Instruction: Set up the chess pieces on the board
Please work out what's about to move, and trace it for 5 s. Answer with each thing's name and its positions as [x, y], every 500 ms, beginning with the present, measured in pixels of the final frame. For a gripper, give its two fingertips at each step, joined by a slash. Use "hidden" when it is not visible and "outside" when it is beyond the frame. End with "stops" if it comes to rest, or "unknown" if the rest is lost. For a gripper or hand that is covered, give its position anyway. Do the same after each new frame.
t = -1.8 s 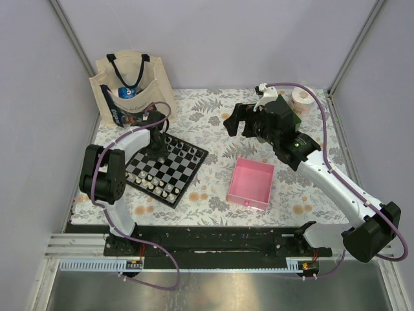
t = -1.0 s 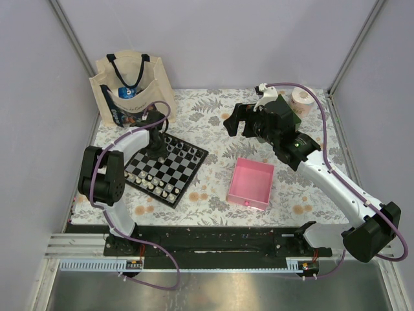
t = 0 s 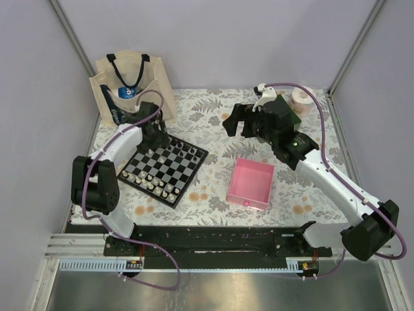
black and white chessboard: [163, 167] [163, 167] [163, 167] [170, 168] [176, 169] [182, 169] [188, 170] stops
pink drawer box: [250, 183] [250, 183] [250, 183] [250, 183] [252, 184] [261, 186] [269, 188] stops
white chess pawn: [150, 152] [150, 152] [150, 152] [156, 154] [163, 156] [167, 157] [171, 157] stops
white chess pawn: [161, 159] [161, 159] [161, 159] [168, 160] [176, 161] [181, 161] [186, 162] stops
robot's left gripper: [149, 151]/[166, 147] [110, 150]/[128, 137] [120, 163]/[135, 149] [127, 168]/[140, 154] [138, 173]/[151, 158] [143, 175]/[157, 161] [150, 179]/[165, 166] [141, 142]/[160, 134] [155, 153]/[171, 150] [160, 159]/[172, 156] [163, 157]/[173, 155]
robot's right gripper: [224, 122]/[245, 121] [209, 145]/[227, 145] [200, 157]/[216, 157] [199, 159]/[215, 159] [200, 160]/[216, 160] [207, 171]/[225, 172] [234, 167]/[254, 168] [228, 168]/[246, 167] stops

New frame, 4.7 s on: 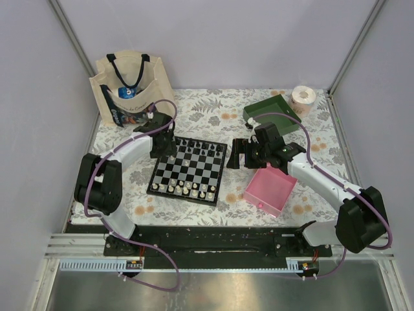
white chess pawn: [171, 157] [171, 157] [171, 157] [171, 157] hidden hidden hidden [165, 180] stops
robot's left gripper: [161, 156]/[173, 154] [164, 157]/[173, 155] [166, 156]/[173, 155] [168, 157]/[173, 156] [171, 157]/[172, 157] [165, 164]/[166, 163] [162, 176]/[163, 175] [163, 177]/[164, 176] [164, 179]/[166, 179] [163, 180]/[168, 179] [161, 174]/[169, 172]

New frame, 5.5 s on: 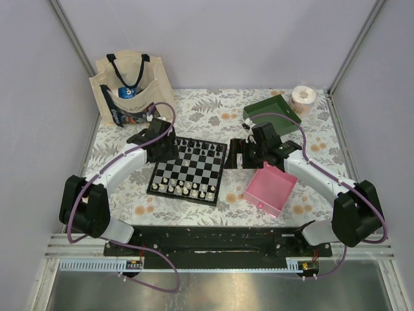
robot's left gripper: [163, 159]/[177, 157] [175, 162]/[188, 161] [180, 160]/[189, 159] [181, 159]/[190, 158] [182, 160]/[190, 159] [183, 160]/[189, 160] [184, 160]/[189, 160] [185, 160]/[188, 160] [185, 161]/[187, 161] [185, 160]/[186, 160] [179, 157]/[180, 157]

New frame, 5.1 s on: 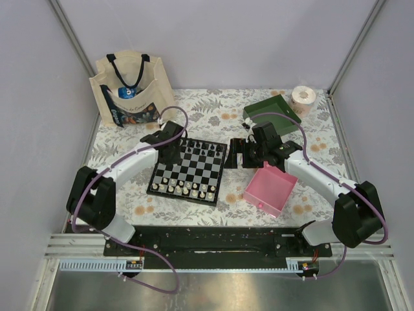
robot's left gripper: [174, 161]/[175, 161] [155, 174]/[156, 173] [154, 177]/[155, 176] [156, 176]/[157, 176] [156, 176]/[157, 176] [155, 177]/[159, 176] [154, 175]/[160, 173] [148, 173]/[158, 170] [142, 173]/[153, 168] [144, 170]/[154, 165] [145, 169]/[155, 164]
robot's right gripper: [225, 166]/[243, 166] [225, 166]/[243, 166] [224, 165]/[242, 165] [224, 165]/[242, 165] [224, 165]/[242, 165] [224, 165]/[242, 165] [224, 166]/[242, 166] [222, 169]/[237, 169] [210, 174]/[223, 172] [200, 175]/[208, 173] [198, 174]/[202, 173]

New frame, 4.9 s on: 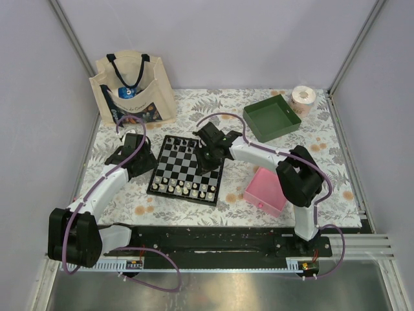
robot's right gripper: [199, 174]/[203, 173] [196, 178]/[200, 177] [194, 182]/[198, 180] [194, 182]/[198, 181] [193, 180]/[200, 178] [191, 179]/[198, 176] [190, 182]/[196, 179] stops

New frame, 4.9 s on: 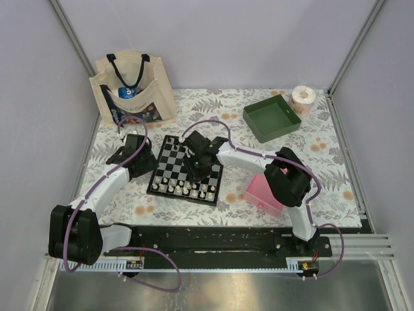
robot's left gripper: [146, 170]/[156, 165] [146, 170]/[156, 165] [146, 170]/[156, 165] [146, 170]/[156, 165] [146, 170]/[156, 165] [146, 170]/[156, 165] [146, 170]/[156, 165] [144, 170]/[156, 164] [137, 171]/[156, 160] [129, 168]/[147, 155] [124, 160]/[142, 145]
robot's right gripper: [191, 183]/[196, 181] [192, 184]/[197, 182] [194, 184]/[196, 183] [194, 184]/[196, 183] [195, 184]/[197, 183] [194, 184]/[197, 183] [193, 184]/[198, 182] [192, 179]/[203, 173] [207, 163]/[227, 156] [273, 135]/[295, 143] [294, 139]/[316, 147]

